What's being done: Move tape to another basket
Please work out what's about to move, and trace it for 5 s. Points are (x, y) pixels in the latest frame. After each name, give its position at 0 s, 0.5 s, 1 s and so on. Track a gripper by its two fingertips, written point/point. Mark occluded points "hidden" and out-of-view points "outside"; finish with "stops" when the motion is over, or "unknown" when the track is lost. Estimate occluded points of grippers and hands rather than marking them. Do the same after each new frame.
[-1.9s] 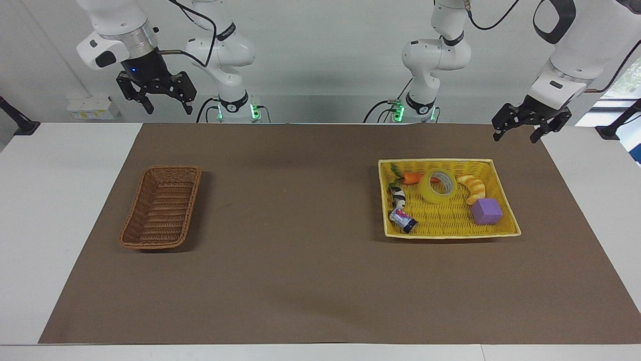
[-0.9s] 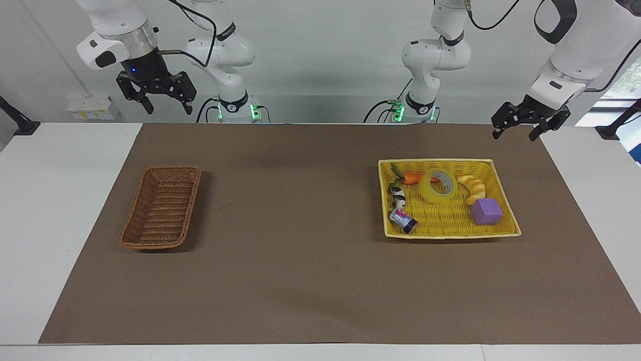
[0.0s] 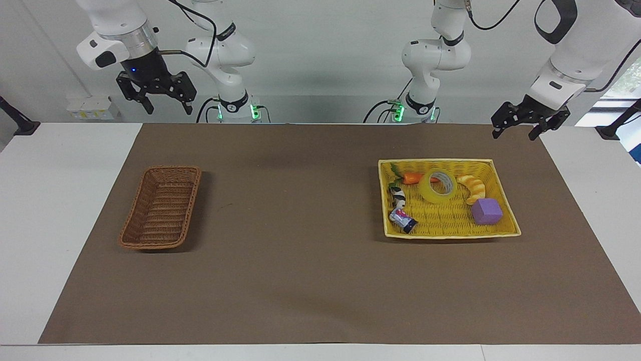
robot's left gripper: (497, 136)/(530, 137) (496, 136)/(530, 137) (496, 135)/(530, 137) (496, 135)/(530, 137) (496, 135)/(530, 136) (494, 136)/(528, 137) (474, 149)/(507, 152) (456, 163)/(487, 167) (456, 173)/(485, 177) (442, 186)/(467, 188) (444, 187)/(452, 187)

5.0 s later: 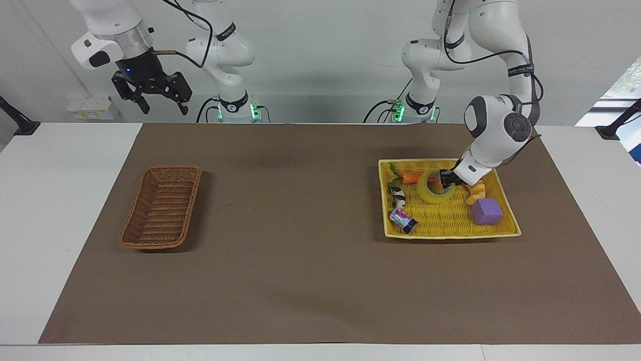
yellow tape roll: (435, 186) (449, 176) (445, 169) (410, 167) (372, 164) (347, 159) (335, 156) (326, 152) (319, 147) (293, 139) (236, 143)
robot's left gripper: (444, 187)/(452, 187) (458, 179)/(465, 179) (462, 170)/(468, 170) (422, 168)/(429, 168) (378, 166)/(384, 167) (354, 163)/(359, 164) (344, 159)/(349, 160) (336, 155)/(342, 157) (336, 145)/(356, 151) (346, 149)/(362, 152) (364, 155)/(384, 157)
robot's right gripper: (149, 111)/(185, 112) (148, 111)/(184, 112) (156, 121)/(193, 119) (227, 137)/(259, 131) (285, 147)/(316, 142) (308, 156)/(336, 148) (306, 156)/(334, 148) (315, 153)/(328, 149) (310, 152)/(313, 151) (286, 145)/(286, 145) (226, 145)/(226, 145)

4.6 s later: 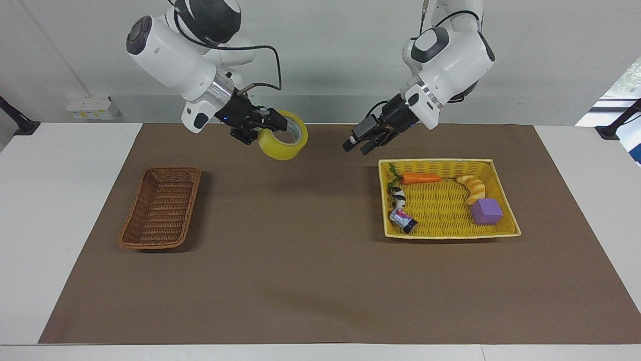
yellow tape roll: (282, 135) (217, 145) (184, 173) (170, 189) (170, 193) (171, 196) (168, 201) (165, 206) stops
robot's left gripper: (346, 149)/(362, 152) (383, 158)/(405, 158) (480, 154)/(508, 154) (494, 143)/(527, 143) (492, 136)/(525, 136) (494, 136)/(527, 136) stops
robot's right gripper: (274, 141)/(274, 141) (211, 150)/(211, 150) (176, 182)/(176, 182) (167, 194)/(167, 194) (169, 196)/(170, 196) (164, 199)/(173, 195) (154, 200)/(171, 193) (135, 202)/(162, 194) (160, 189)/(193, 188) (182, 163)/(214, 168) (138, 110)/(171, 117)

